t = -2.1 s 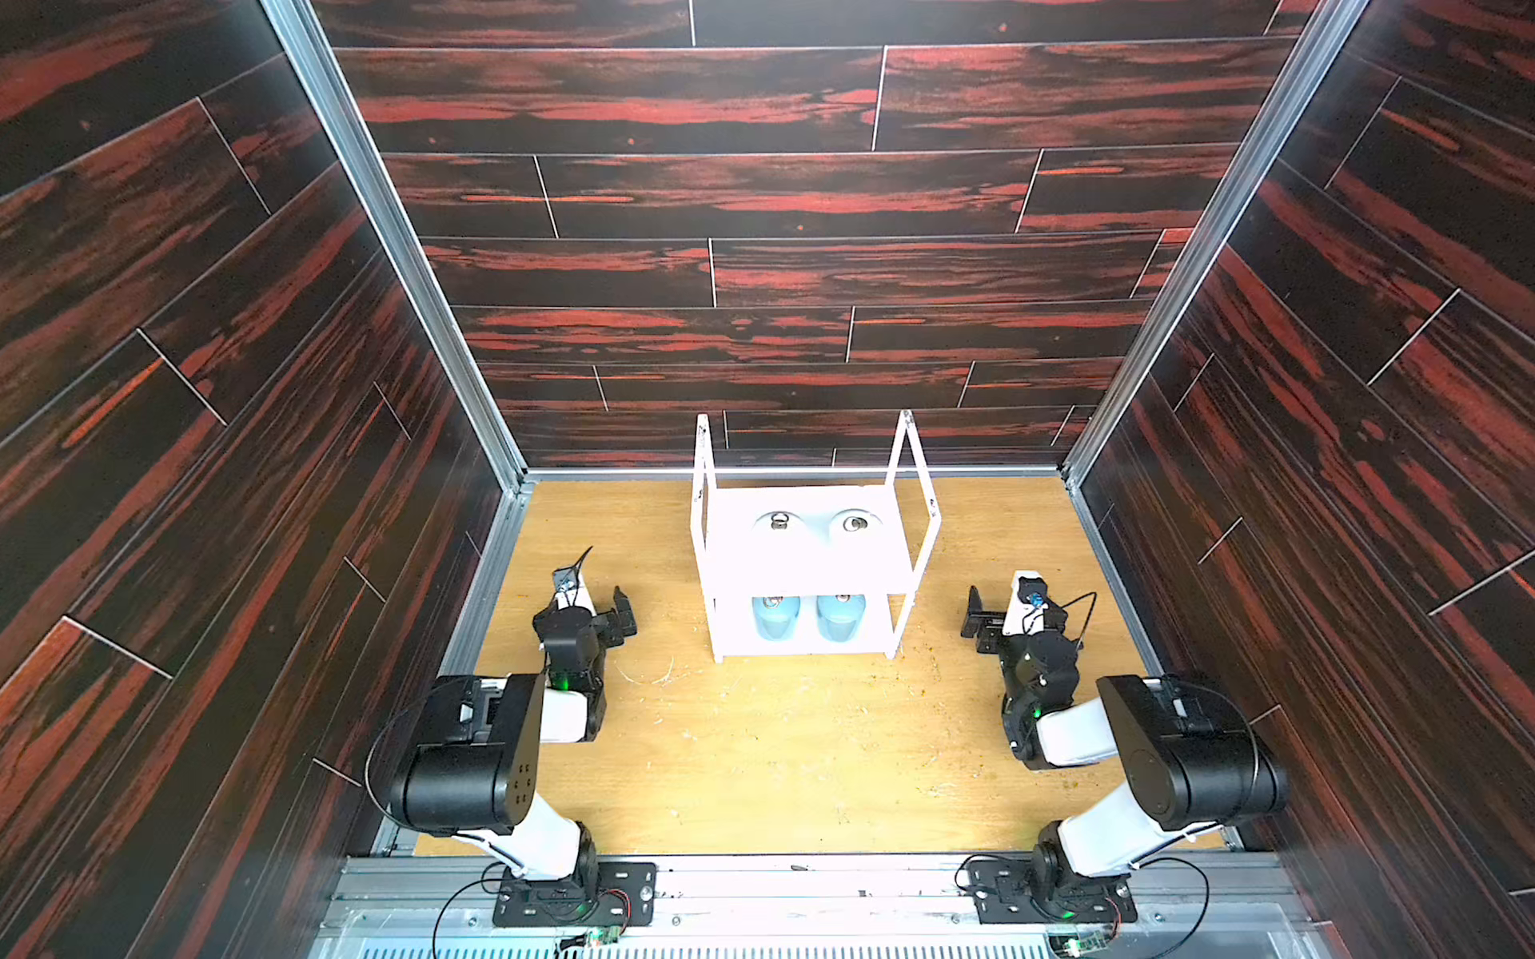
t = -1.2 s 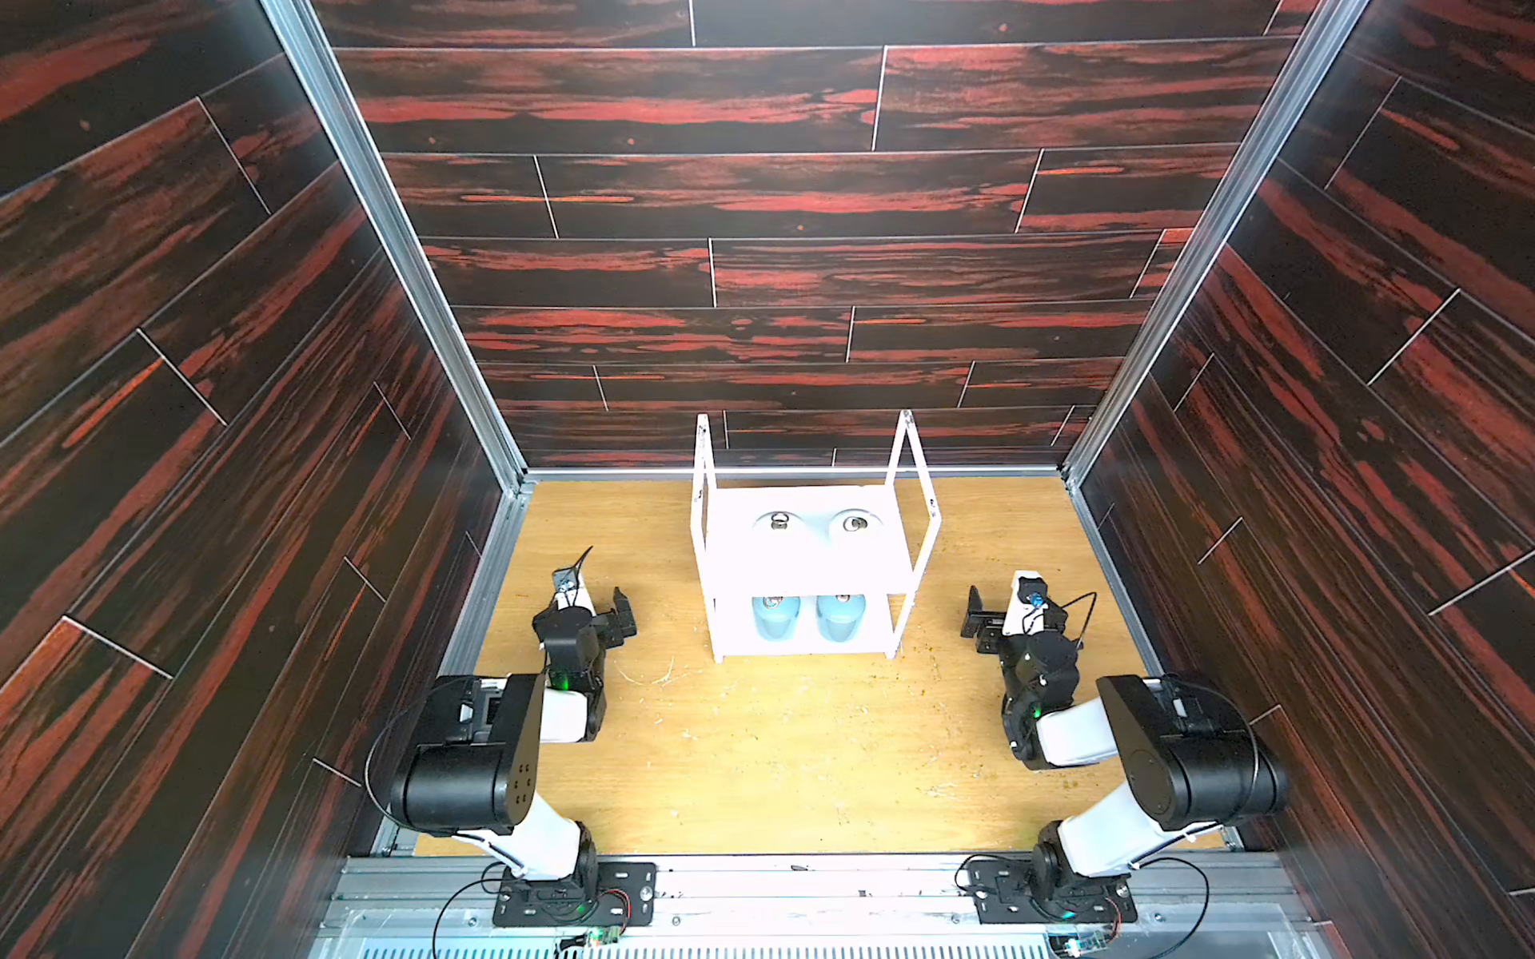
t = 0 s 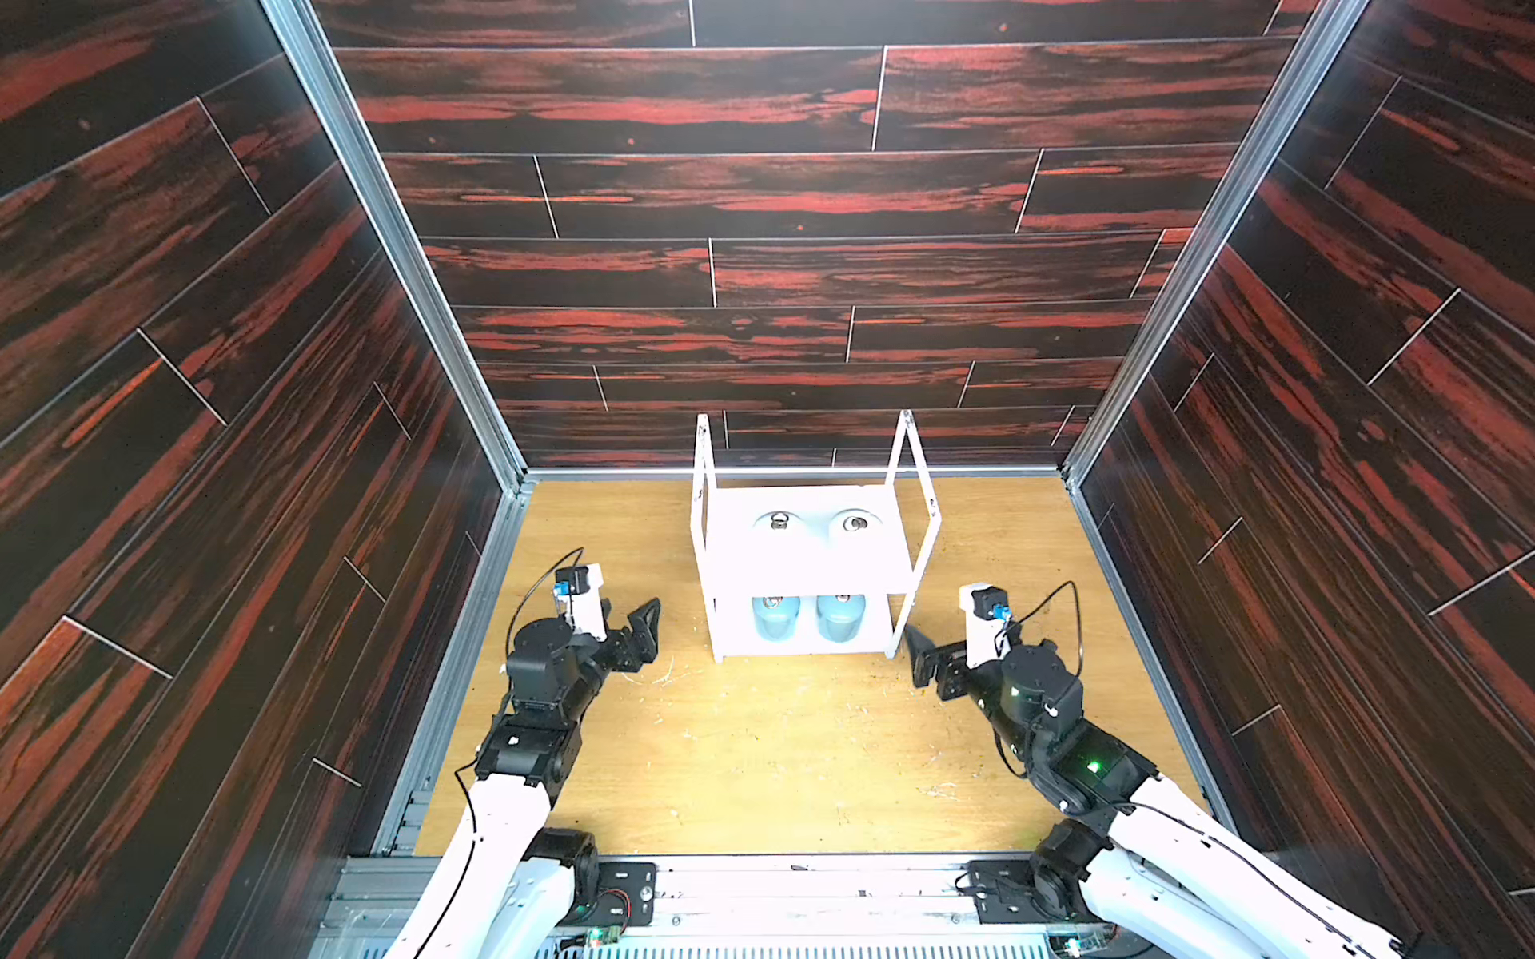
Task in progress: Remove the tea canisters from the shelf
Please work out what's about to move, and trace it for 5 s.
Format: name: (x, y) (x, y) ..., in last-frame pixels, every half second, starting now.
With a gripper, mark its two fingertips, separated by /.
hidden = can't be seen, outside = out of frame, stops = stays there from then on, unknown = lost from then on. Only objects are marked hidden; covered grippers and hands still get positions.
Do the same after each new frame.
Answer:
right gripper: (907, 626)/(964, 619) (789, 678)/(844, 652) (758, 634)/(815, 613) (748, 599)/(807, 585) (751, 575)/(811, 567) (750, 559)/(810, 554) (746, 551)/(808, 544) (744, 546)/(806, 539) (741, 541)/(803, 532) stops

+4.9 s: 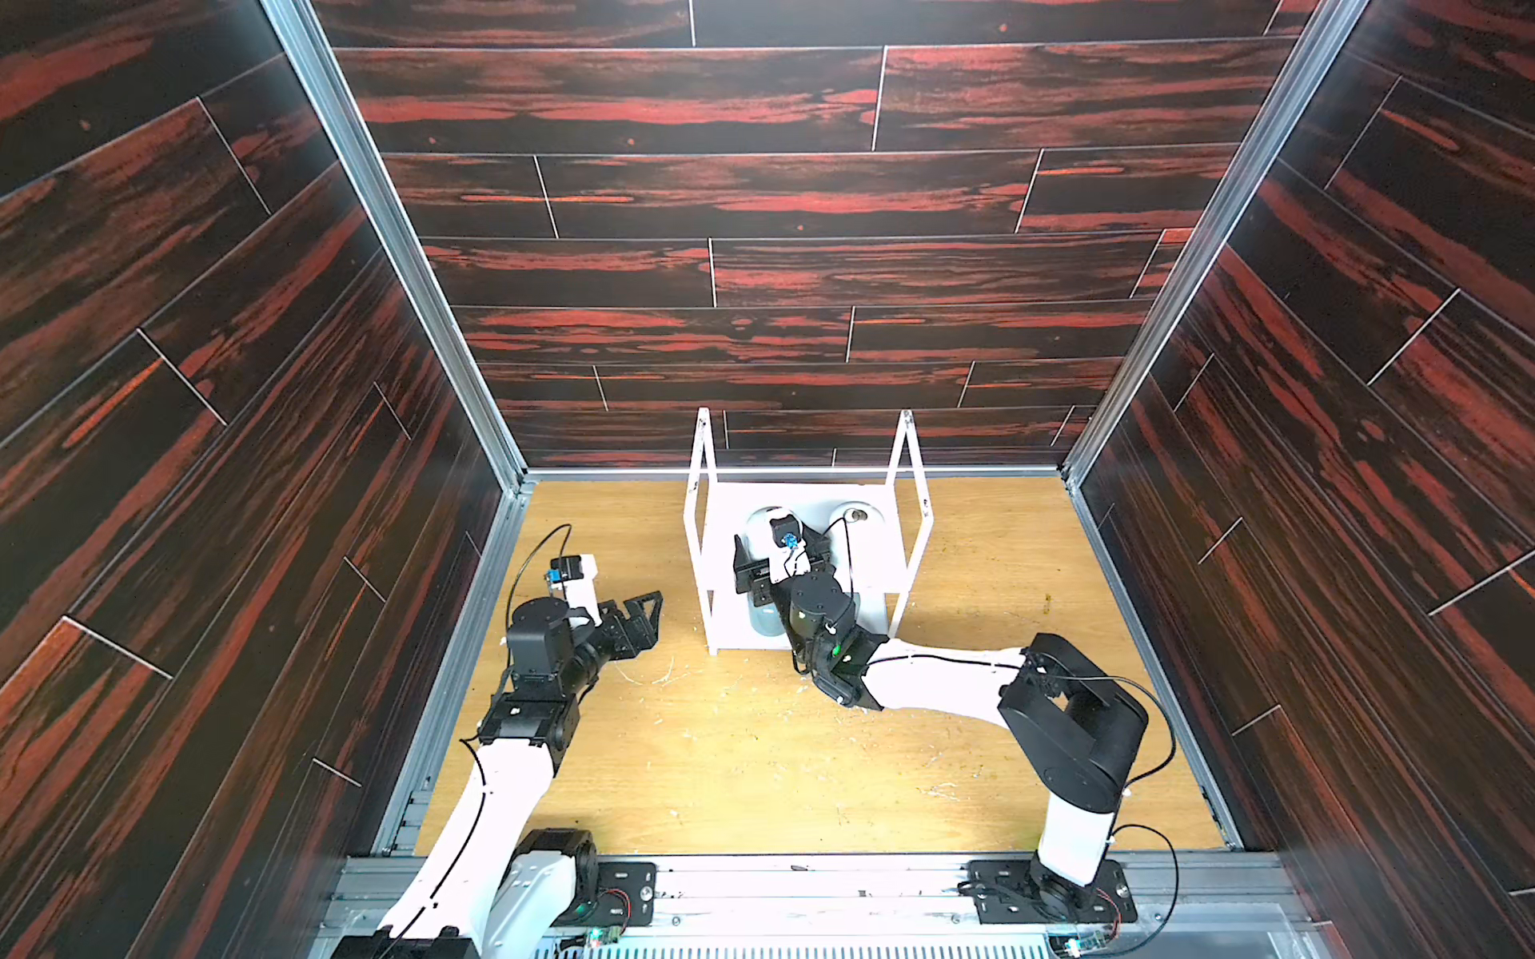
white tea canister: (772, 535) (772, 535) (771, 535) (780, 558) (802, 597) (845, 656) (884, 702) (894, 718) stops
right gripper: (736, 535)/(803, 530) (738, 535)/(802, 526) (738, 535)/(801, 526) (745, 561)/(809, 547) (765, 604)/(829, 586) (810, 660)/(875, 647) (855, 700)/(917, 690) (861, 713)/(923, 705) (859, 720)/(922, 709) stops

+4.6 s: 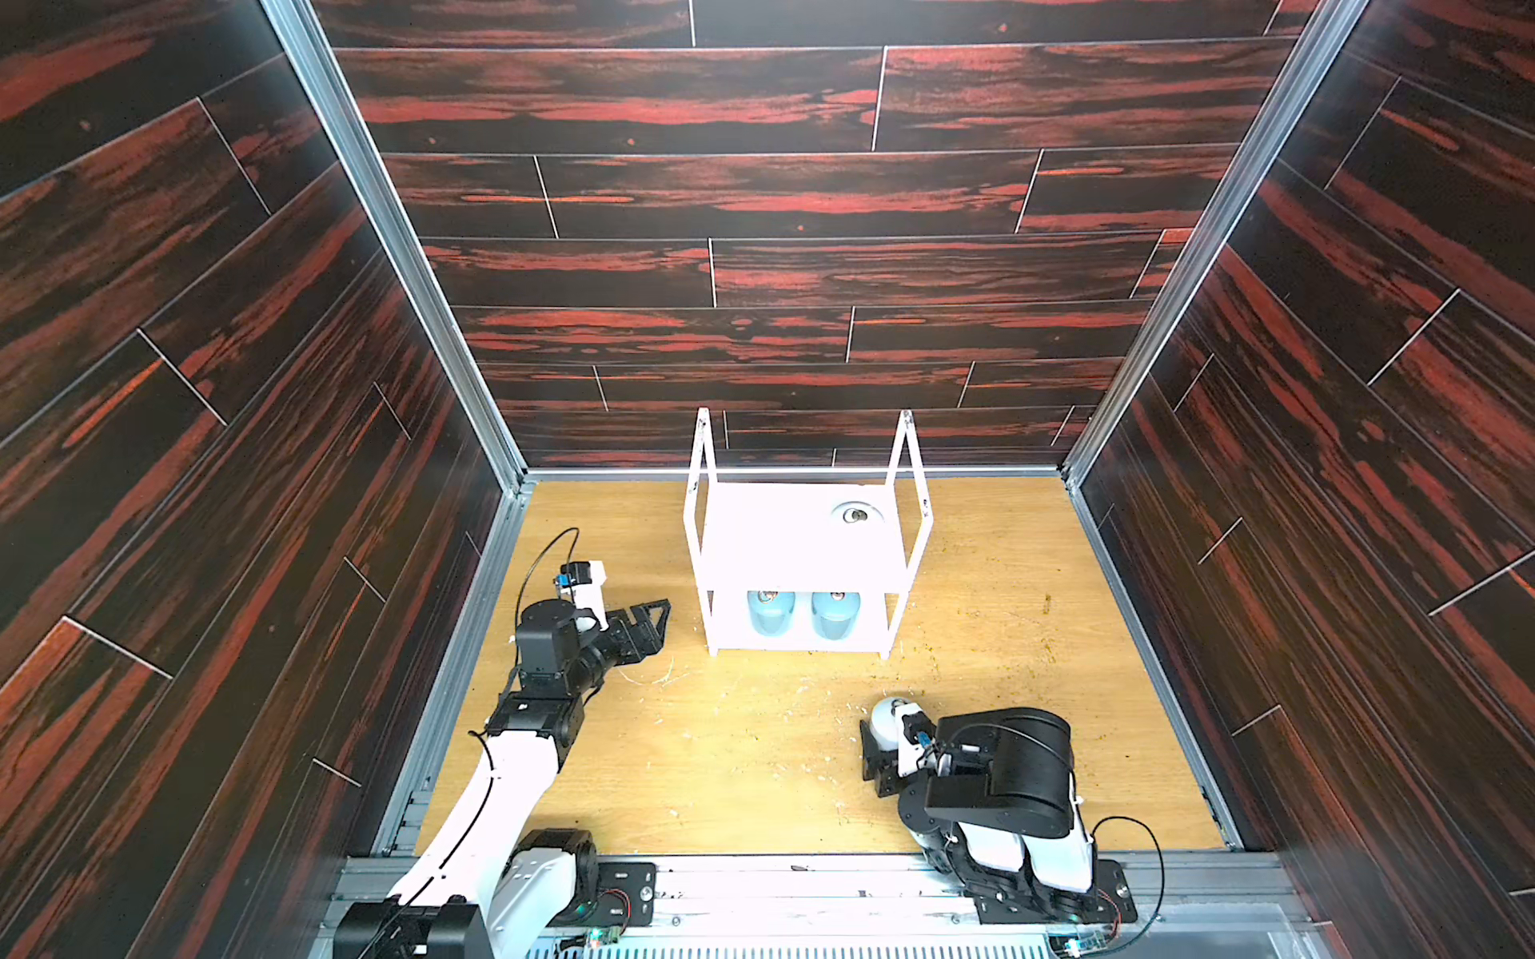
right gripper: (861, 722)/(926, 714) (858, 727)/(927, 716) (855, 731)/(928, 717) (849, 729)/(923, 714) (849, 722)/(923, 712) (849, 714)/(923, 710) (863, 712)/(938, 722) (878, 726)/(952, 731) (862, 718)/(938, 718) (853, 709)/(929, 703) (867, 662)/(936, 657)

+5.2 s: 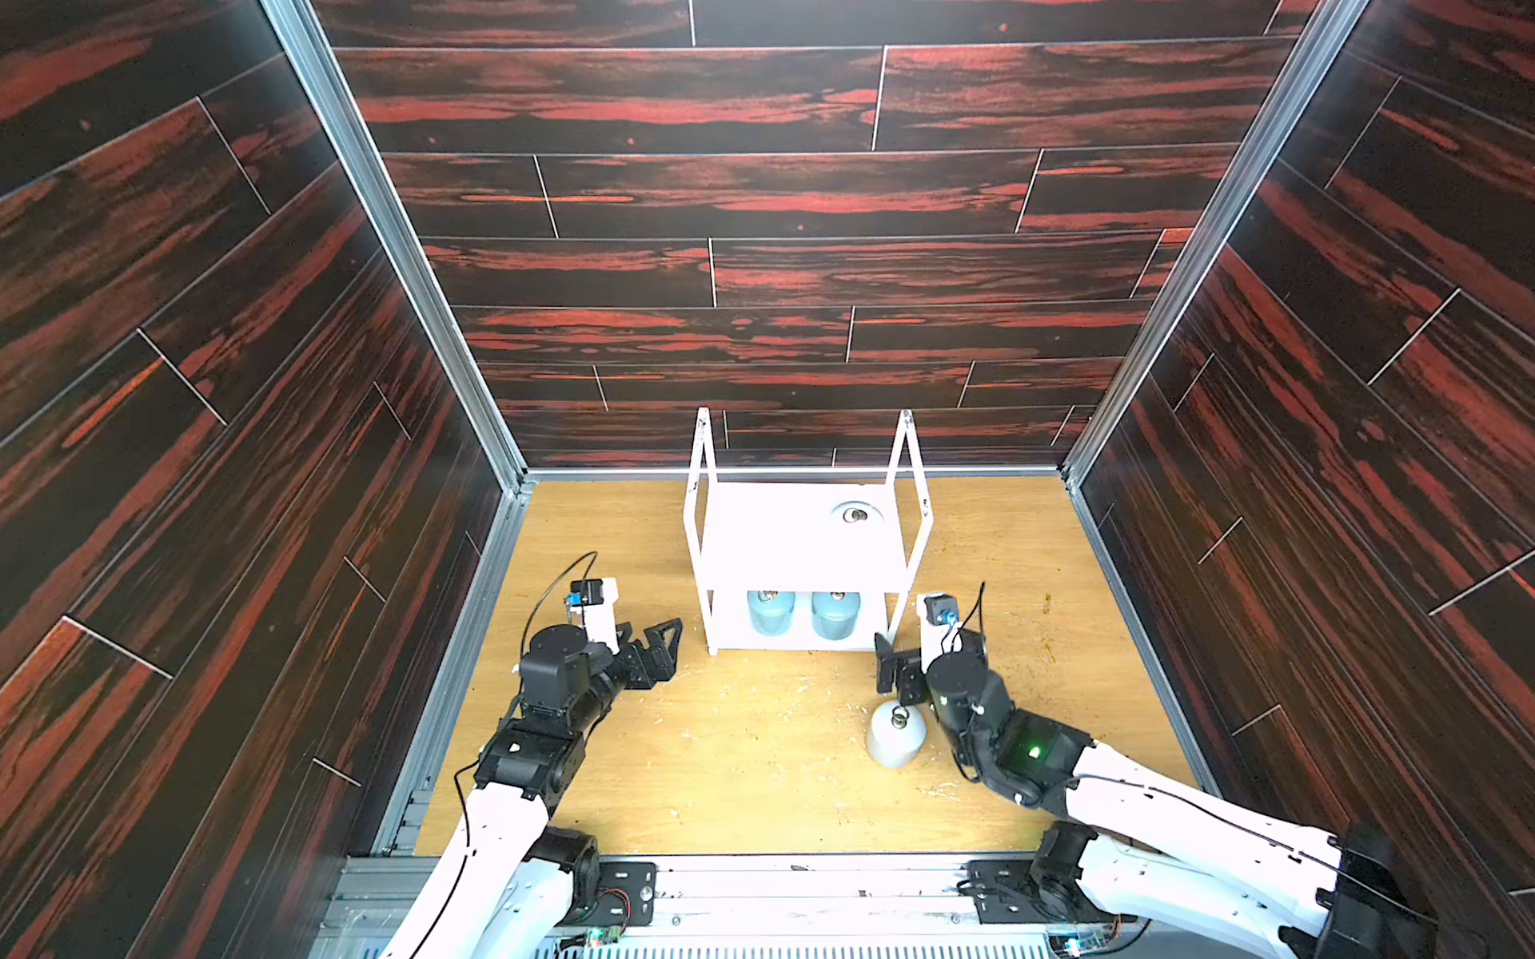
white tea canister: (856, 530) (856, 530) (856, 530) (856, 530) (856, 530) (856, 530) (858, 530) (859, 527) (854, 526) (839, 542) (837, 587)
left gripper: (626, 621)/(681, 619) (702, 632)/(754, 640) (772, 632)/(822, 649) (812, 595)/(861, 611) (822, 558)/(873, 576) (829, 535)/(882, 554) (835, 525)/(888, 546) (837, 516)/(888, 536) (834, 515)/(885, 534) (820, 530)/(871, 551) (818, 573)/(871, 599)
right gripper: (878, 633)/(943, 631) (894, 621)/(956, 619) (911, 610)/(970, 608) stops

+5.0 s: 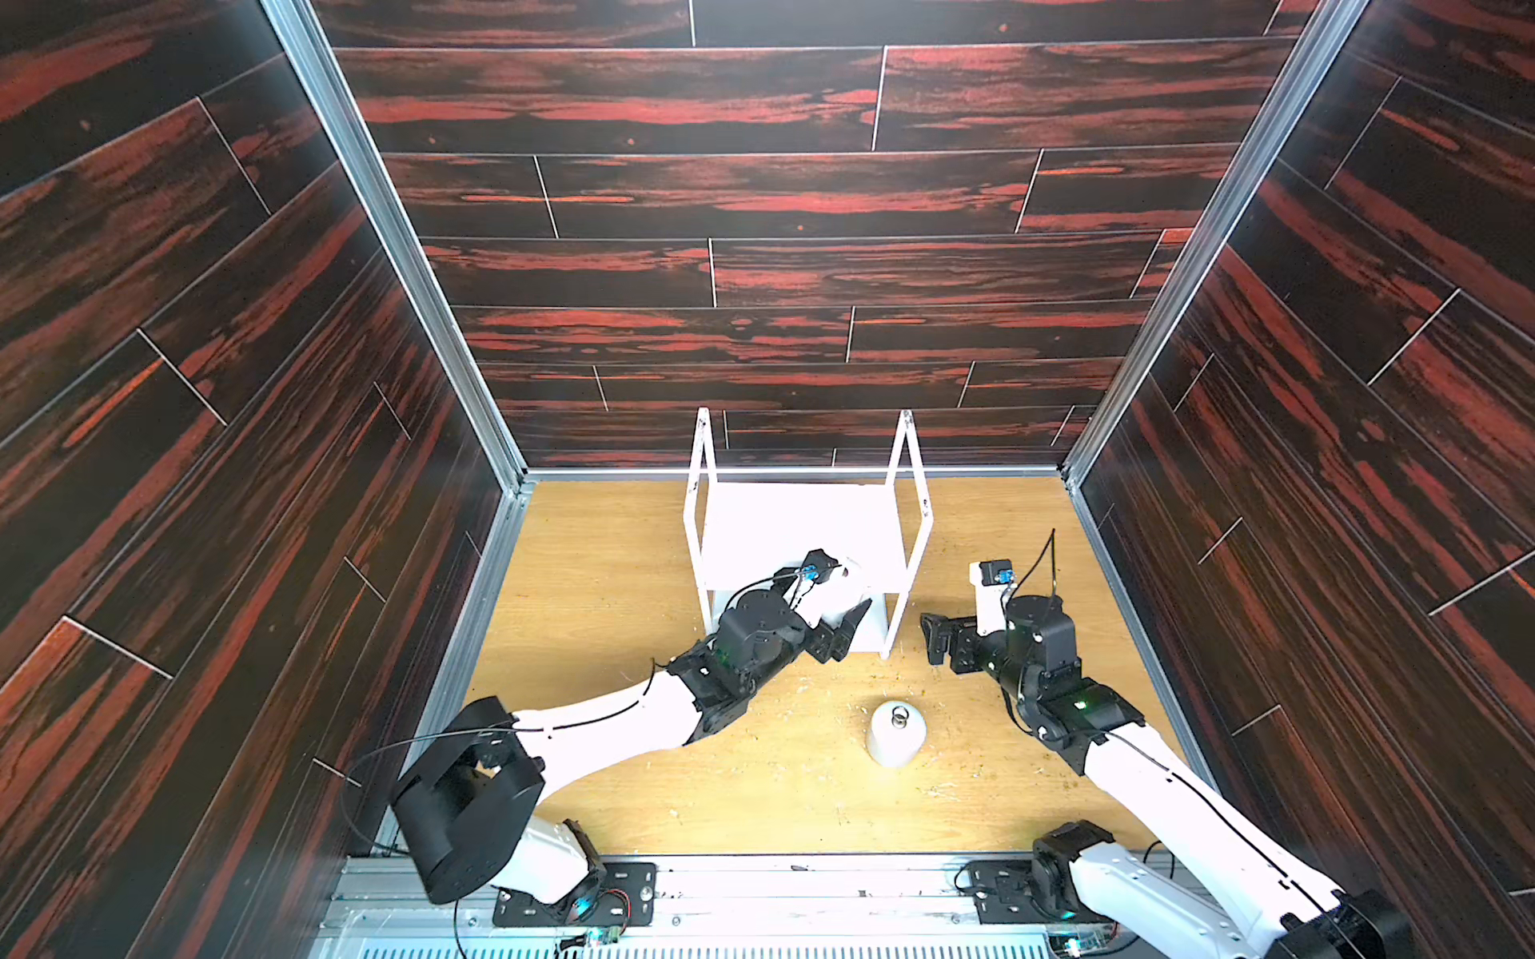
white tea canister: (837, 587) (823, 639) (814, 681) (817, 699) (823, 708) (829, 712) stops
left gripper: (818, 573)/(871, 599) (802, 625)/(855, 653) (792, 665)/(845, 694) (795, 680)/(848, 710) (799, 688)/(853, 720) (805, 690)/(860, 724) stops

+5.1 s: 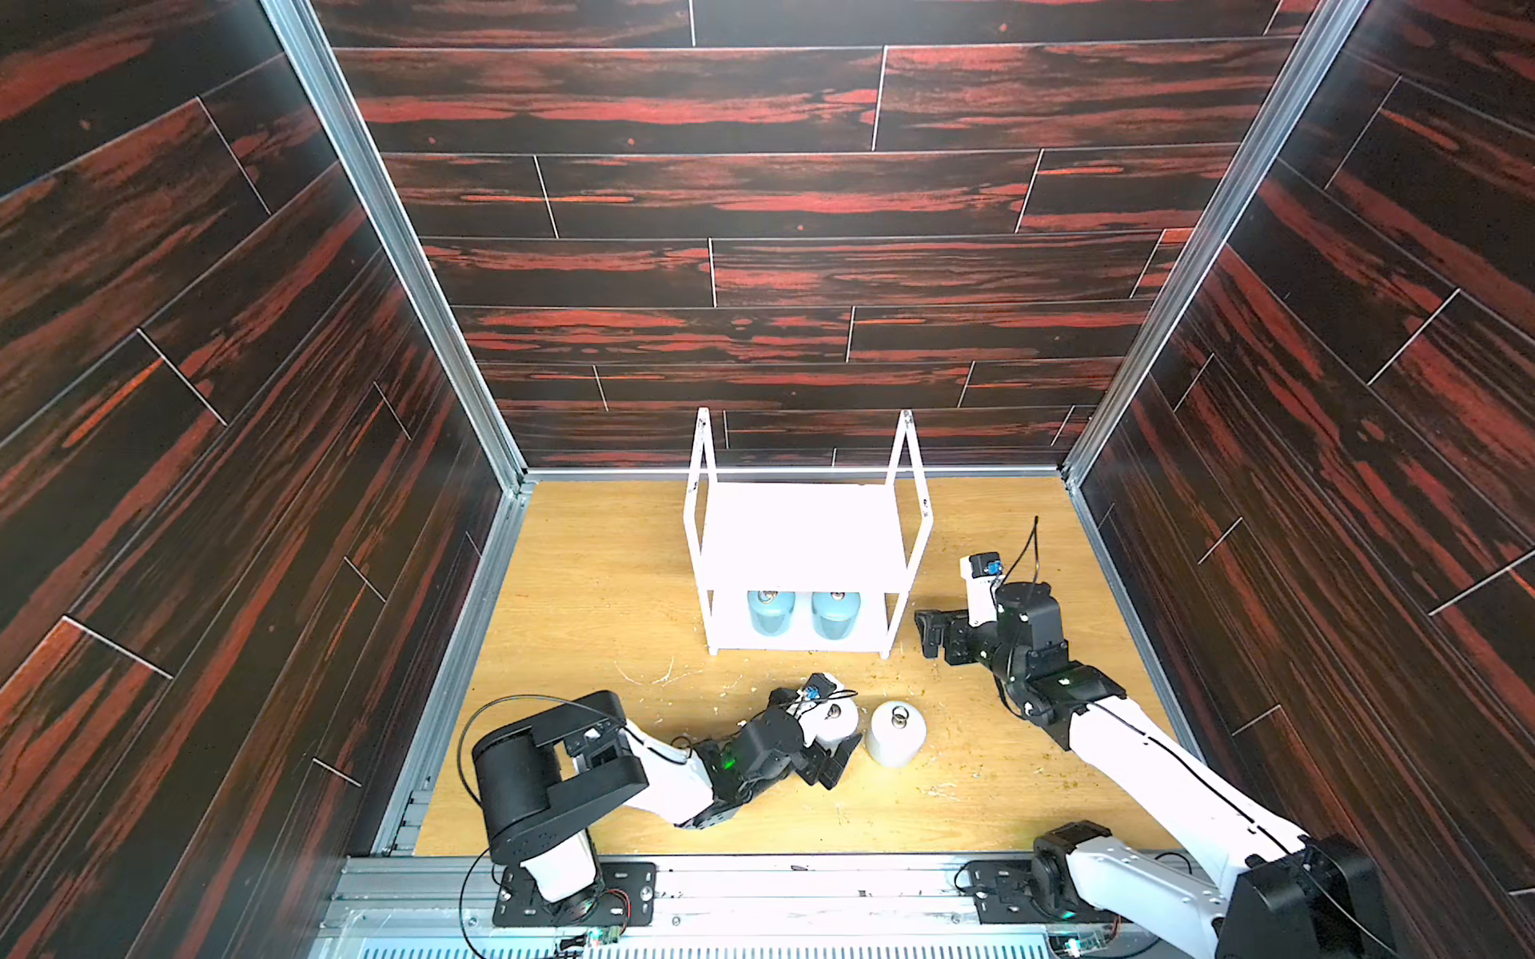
left gripper: (806, 688)/(861, 734) (809, 684)/(863, 730) (811, 674)/(863, 722) (789, 631)/(840, 669) (785, 626)/(833, 668) (793, 628)/(841, 671) (794, 633)/(841, 679) (793, 636)/(840, 683) (789, 623)/(842, 659) (796, 616)/(847, 650) (798, 612)/(849, 642)

